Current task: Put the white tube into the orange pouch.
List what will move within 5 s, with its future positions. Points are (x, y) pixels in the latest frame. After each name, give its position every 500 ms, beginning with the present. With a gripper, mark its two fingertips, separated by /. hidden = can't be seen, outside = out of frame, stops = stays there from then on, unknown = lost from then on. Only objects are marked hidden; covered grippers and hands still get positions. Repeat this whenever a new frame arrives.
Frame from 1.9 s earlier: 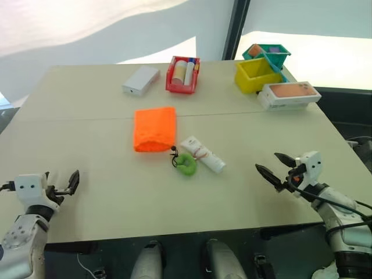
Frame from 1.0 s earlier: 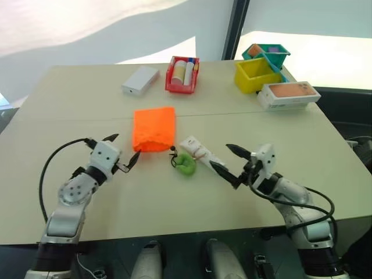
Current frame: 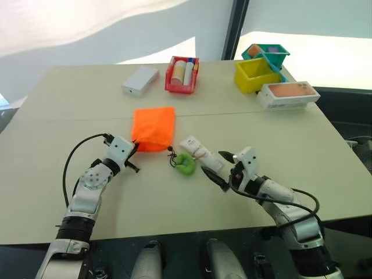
orange drawstring pouch: (153, 130) (153, 129) (155, 128) (155, 127) (156, 126) (157, 127) (160, 133) (157, 135) (155, 137) stops
white tube: (203, 155) (202, 153) (219, 143) (172, 169) (170, 156) (178, 152) (173, 153) (166, 147) (161, 144) stops
left gripper: (136, 140)/(139, 144) (138, 139)/(141, 141) (140, 137)/(143, 139) (142, 133)/(145, 135) (144, 133)/(146, 134) (151, 137)/(152, 138) (159, 145)/(161, 146) (165, 154)/(167, 156) (164, 155)/(166, 156) (159, 148)/(161, 150) (156, 147)/(158, 149)
right gripper: (201, 166)/(218, 152) (205, 164)/(218, 156) (221, 155)/(234, 147) (180, 182)/(192, 170) (175, 169)/(188, 158) (181, 163)/(194, 155) (176, 164)/(187, 154) (169, 156)/(179, 146) (165, 152)/(177, 143) (172, 156)/(179, 147) (171, 157)/(174, 151)

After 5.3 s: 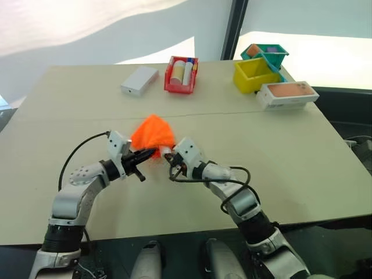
orange drawstring pouch: (153, 136) (147, 136) (144, 137) (144, 135) (135, 137) (126, 140) (126, 141) (132, 144) (143, 150) (147, 155) (147, 155)
white tube: (158, 140) (152, 139) (149, 140) (147, 139) (139, 140) (130, 143) (130, 144) (137, 148) (152, 158) (156, 164) (155, 164)
green fuzzy ring: hidden hidden hidden (187, 156) (186, 155) (183, 154) (184, 154) (196, 159) (213, 169) (213, 173) (209, 177)
left gripper: (155, 148)/(156, 150) (143, 152)/(144, 154) (136, 153)/(137, 155) (139, 156)/(140, 158) (137, 160)/(139, 162) (128, 158)/(129, 160) (127, 157)/(128, 158) (131, 157)/(132, 159) (137, 162)/(140, 168) (137, 165)/(144, 177) (141, 163)/(147, 174)
right gripper: (164, 156)/(168, 153) (163, 155)/(166, 153) (160, 161)/(162, 159) (150, 159)/(152, 156) (156, 157)/(158, 155) (169, 163)/(173, 155) (172, 164)/(177, 156) (188, 168)/(194, 162) (211, 175)/(214, 171) (204, 180)/(208, 173) (186, 182)/(190, 170)

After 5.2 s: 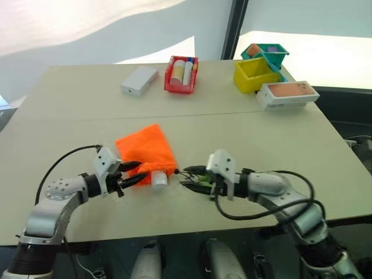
white tube: (155, 164) (155, 164) (151, 153) (151, 152) (149, 154) (148, 156) (148, 156) (149, 156) (150, 156) stops
green fuzzy ring: (207, 178) (208, 178) hidden (202, 180) (204, 181) (205, 181) (206, 181) (208, 180) (208, 179) (211, 176) (214, 172)
left gripper: (142, 163)/(148, 173) (144, 168)/(146, 171) (146, 167)/(148, 170) (147, 171)/(149, 174) (143, 176)/(145, 178) (139, 178)/(142, 180) (139, 176)/(142, 179) (143, 175)/(146, 178) (144, 174)/(148, 179) (149, 152)/(154, 164) (167, 141)/(170, 155)
right gripper: (179, 183)/(183, 169) (156, 185)/(158, 183) (154, 171)/(156, 169) (173, 169)/(175, 166) (172, 167)/(176, 161) (178, 171)/(184, 162) (195, 180)/(201, 169) (198, 187)/(206, 173) (200, 187)/(206, 179) (204, 184)/(209, 179) (208, 181)/(212, 175)

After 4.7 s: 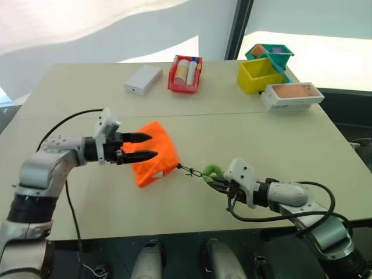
green fuzzy ring: (213, 174) (214, 171) (213, 169) (213, 166) (216, 158) (217, 157) (215, 157) (214, 157) stops
left gripper: (153, 137)/(158, 153) (169, 145)/(171, 157) (173, 155)/(173, 163) (176, 163)/(174, 167) (173, 159)/(173, 165) (178, 144)/(177, 160) (178, 149)/(178, 166) (178, 155)/(178, 172) (174, 158)/(174, 173) (178, 155)/(178, 171) (180, 155)/(180, 166)
right gripper: (207, 183)/(211, 177) (208, 180)/(212, 174) (207, 178)/(211, 172) (207, 173)/(212, 168) (212, 164)/(216, 160) (212, 164)/(216, 159) (210, 164)/(215, 160) (209, 164)/(213, 160) (207, 164)/(211, 160) stops

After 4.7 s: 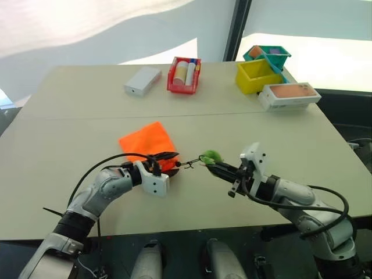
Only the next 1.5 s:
green fuzzy ring: (211, 158) (211, 157) (211, 156) (230, 152)
left gripper: (180, 153)/(180, 169) (180, 157)/(180, 164) (180, 156)/(181, 160) (167, 164)/(167, 168)
right gripper: (205, 166)/(210, 162) (206, 164)/(211, 160) (206, 163)/(210, 159) (228, 155)/(232, 151)

